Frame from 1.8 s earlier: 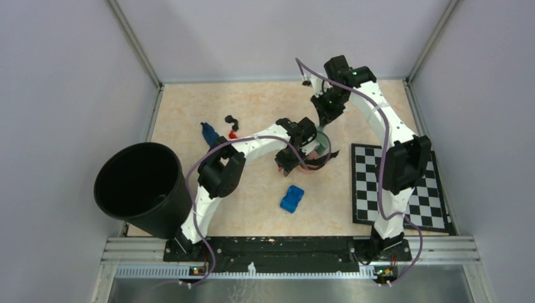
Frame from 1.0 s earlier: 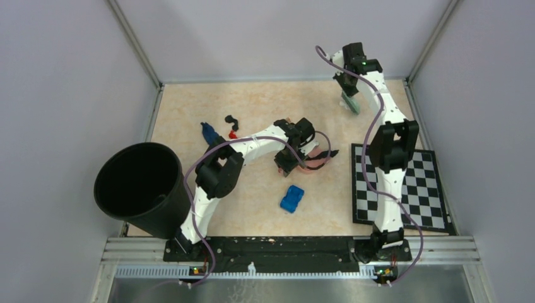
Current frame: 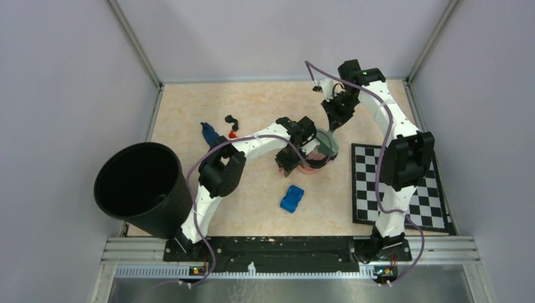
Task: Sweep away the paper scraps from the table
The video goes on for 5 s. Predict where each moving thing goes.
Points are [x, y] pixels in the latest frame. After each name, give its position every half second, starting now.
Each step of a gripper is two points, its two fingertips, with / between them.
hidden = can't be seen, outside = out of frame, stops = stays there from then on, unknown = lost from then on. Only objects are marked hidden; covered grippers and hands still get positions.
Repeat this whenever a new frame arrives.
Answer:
pink dustpan: [307, 158] [306, 157] [305, 150] [300, 142] [286, 137] [264, 131] [227, 126] [184, 124] [156, 132] [145, 141] [126, 140]
green hand brush: [328, 140] [327, 121] [336, 118] [340, 122] [332, 130] [330, 131] [330, 131] [330, 131] [330, 132] stops
long black paper scrap: [319, 160] [319, 156] [316, 146] [310, 136] [298, 130] [274, 119] [236, 107] [179, 114] [139, 135] hidden hidden
green paper scrap: hidden hidden hidden [292, 151] [279, 151] [260, 147] [230, 141] [194, 141] [163, 149] [154, 157] hidden
robot's left gripper: [283, 172]/[287, 176] [283, 172]/[286, 176] [282, 165]/[286, 169] [273, 162]/[277, 166] [263, 165]/[268, 169] [246, 167]/[252, 169] [225, 166]/[232, 167] [202, 162]/[208, 160] [188, 161]/[189, 157] [186, 152]/[183, 149] [175, 150]/[170, 146]
robot's right gripper: [331, 130]/[332, 129] [334, 116]/[335, 115] [349, 106]/[351, 105] [351, 119]/[352, 119] [344, 125]/[346, 125] [343, 126]/[345, 126] stops

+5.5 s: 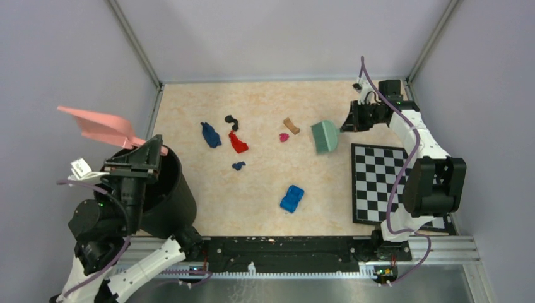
pink dustpan: [107, 129] [220, 92] [242, 125] [233, 126] [239, 130] [247, 138] [253, 158] [258, 178] [259, 179] [267, 178] [278, 170]
green hand brush: [329, 136] [323, 130] [289, 116] [245, 151] [252, 156] [284, 150] [287, 133] [279, 119] [277, 135] [305, 147] [322, 139]
red paper scrap: [238, 142] [238, 142] [238, 142] hidden hidden hidden hidden [255, 137] [257, 143] [286, 155] [307, 154]
small dark blue paper scrap: [238, 166] [238, 166] [238, 166] hidden hidden hidden hidden [300, 160] [300, 160] [306, 165] [317, 170]
magenta paper scrap: [284, 137] [284, 137] [284, 137] [284, 137] hidden [284, 137] [284, 137] [284, 137] [284, 137] [296, 137] [298, 138]
robot's left gripper: [161, 138]/[160, 134] [240, 133]/[247, 134] [228, 160]/[235, 163] [221, 162]/[228, 164] [223, 166]/[230, 168] [227, 169]/[233, 173] [237, 184]/[242, 188] [236, 204]/[242, 207] [235, 206]/[241, 208] [241, 199]/[246, 202] [252, 186]/[257, 190]
robot's right gripper: [342, 130]/[343, 129] [339, 124]/[340, 124] [299, 106]/[300, 105] [250, 136]/[251, 135] [259, 143]/[260, 143] [297, 138]/[298, 138] [318, 128]/[319, 128] [288, 110]/[289, 110] [288, 127]/[289, 127] [317, 140]/[318, 140] [333, 133]/[334, 133]

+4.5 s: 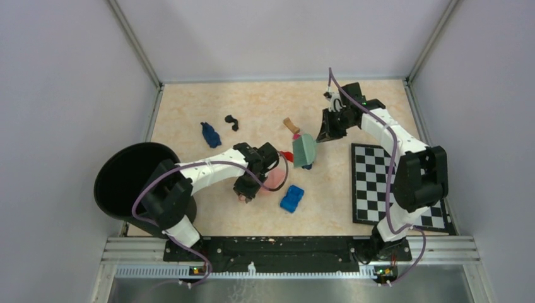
pink dustpan: [267, 177] [279, 169] [287, 170] [292, 167] [292, 165] [289, 168] [291, 166] [291, 165] [290, 164] [287, 162] [292, 167]
green hand brush: [308, 148] [323, 138] [336, 129] [332, 129] [328, 121] [323, 120] [314, 139] [307, 145] [309, 130] [336, 151] [328, 152]
red paper scrap: [288, 156] [308, 154] [317, 152] [315, 151] [315, 150] [318, 147] [311, 154] [304, 164] [301, 163] [297, 163] [297, 170]
small dark blue paper scrap: [307, 166] [318, 171] [318, 171] [321, 171] [322, 171] [322, 171] [322, 171] [322, 171] [322, 171] [322, 171] hidden
robot's left gripper: [242, 198]/[247, 201] [253, 186]/[257, 190] [261, 186]/[266, 189] [270, 181]/[274, 185] [269, 179]/[273, 183] [261, 184]/[266, 187] [265, 183]/[270, 186] [265, 181]/[269, 185] stops
robot's right gripper: [319, 140]/[320, 140] [335, 131]/[336, 130] [346, 121]/[348, 121] [325, 130]/[327, 129] [330, 118]/[332, 117] [327, 116]/[329, 114] [313, 133]/[313, 132] [309, 133]/[310, 131] [318, 119]/[319, 118] [344, 143]/[346, 142] [339, 148]/[341, 148]

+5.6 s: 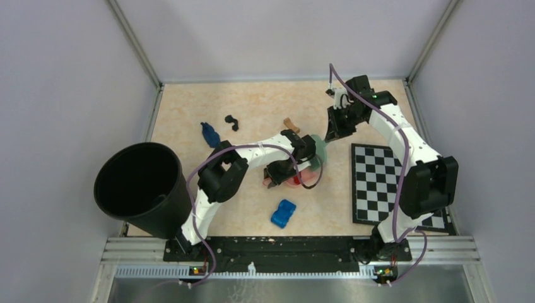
pink dustpan: [299, 172] [301, 167] [302, 159] [295, 144] [273, 133] [229, 123] [171, 130] [139, 152] [132, 151] [189, 107] [223, 101]
green hand brush: [317, 149] [328, 139] [343, 125] [350, 128] [345, 134] [342, 135] [340, 136] [339, 138] [338, 139] [309, 127] [243, 128]
red paper scrap: [298, 177] [302, 171] [303, 164] [297, 154] [274, 142] [229, 123] hidden hidden hidden hidden hidden
small dark blue paper scrap: hidden hidden hidden [305, 138] [284, 138] [243, 133] hidden hidden hidden hidden hidden
robot's left gripper: [266, 182]/[269, 187] [271, 178]/[274, 183] [273, 174]/[277, 178] [271, 165]/[276, 169] [261, 165]/[267, 169] [241, 158]/[248, 159] [211, 151]/[215, 149] [186, 156]/[184, 152] [183, 149]/[179, 146] [224, 133]/[229, 131] [241, 138]/[248, 138]
robot's right gripper: [327, 140]/[328, 140] [335, 130]/[337, 129] [356, 117]/[358, 117] [360, 129]/[362, 128] [356, 129]/[358, 128] [353, 128]/[355, 128] [352, 130]/[353, 130] [350, 132]/[352, 132] [349, 132]/[351, 132] [322, 120]/[324, 120] [253, 121]/[254, 121]

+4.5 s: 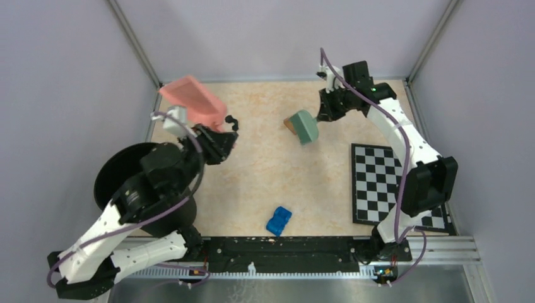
pink dustpan: [195, 103] [225, 101] [237, 103] [238, 105] [236, 106] [235, 109] [238, 118] [243, 126] [247, 133] [247, 136] [249, 140]
green hand brush: [307, 126] [237, 128] [194, 147] [190, 156] [215, 158] [245, 154] [235, 140] [228, 131] [260, 145] [265, 156] [251, 164]
large dark blue paper scrap: hidden hidden [211, 135] [211, 135] [211, 135] [211, 135] [211, 135] hidden hidden [274, 171] [273, 170]
small black paper scrap: [232, 122] hidden hidden hidden hidden hidden hidden hidden hidden [283, 147] [283, 147]
robot's left gripper: [231, 134]/[236, 133] [238, 137]/[246, 137] [241, 136]/[248, 137] [241, 141]/[249, 142] [240, 143]/[247, 144] [235, 143]/[242, 145] [234, 156]/[241, 158] [239, 164]/[246, 166] [240, 169]/[246, 171] [239, 172]/[246, 174] [238, 176]/[244, 179]
robot's right gripper: [318, 119]/[319, 118] [248, 122]/[249, 122] [202, 142]/[202, 142] [192, 152]/[193, 152] [227, 151]/[228, 152] [252, 149]/[253, 149] [234, 116]/[235, 116] [234, 120]/[235, 121] [280, 137]/[281, 138] [273, 145]/[274, 145] [248, 160]/[249, 160]

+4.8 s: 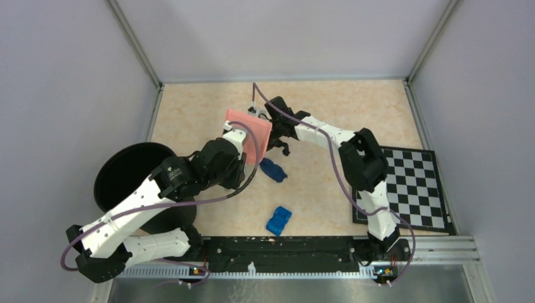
pink dustpan: [246, 137] [257, 145] [269, 168] [275, 178] [280, 178] [281, 175] [282, 173] [279, 169] [281, 170] [283, 171] [286, 171]
green hand brush: [248, 161] [258, 170] [298, 156] [314, 150] [322, 140] [322, 138] [323, 138] [345, 130] [344, 136] [320, 147] [306, 150]
large dark blue paper scrap: [273, 170] [274, 171] [300, 172] [316, 166] [321, 162] [321, 162] [321, 162] [319, 160] [318, 159] [306, 163] [289, 172]
small black paper scrap: [283, 147] [283, 147] [285, 146] [296, 143] [299, 142] [298, 142] [298, 142] [301, 142] [303, 142] [299, 143] hidden
robot's left gripper: [237, 174]/[244, 177] [241, 179]/[247, 182] [242, 192]/[247, 196] [244, 200]/[248, 204] [250, 192]/[255, 196] [254, 183]/[262, 190] [253, 183]/[262, 190] [255, 185]/[259, 189] [259, 182]/[263, 185] [260, 184]/[263, 188] [264, 184]/[267, 187]
robot's right gripper: [247, 156]/[248, 156] [271, 155]/[272, 155] [310, 149]/[311, 149] [328, 144]/[330, 145] [338, 133]/[340, 133] [339, 131]/[340, 132] [339, 131]/[340, 131] [357, 123]/[358, 123] [351, 128]/[352, 128] [328, 138]/[329, 137] [316, 140]/[317, 140]

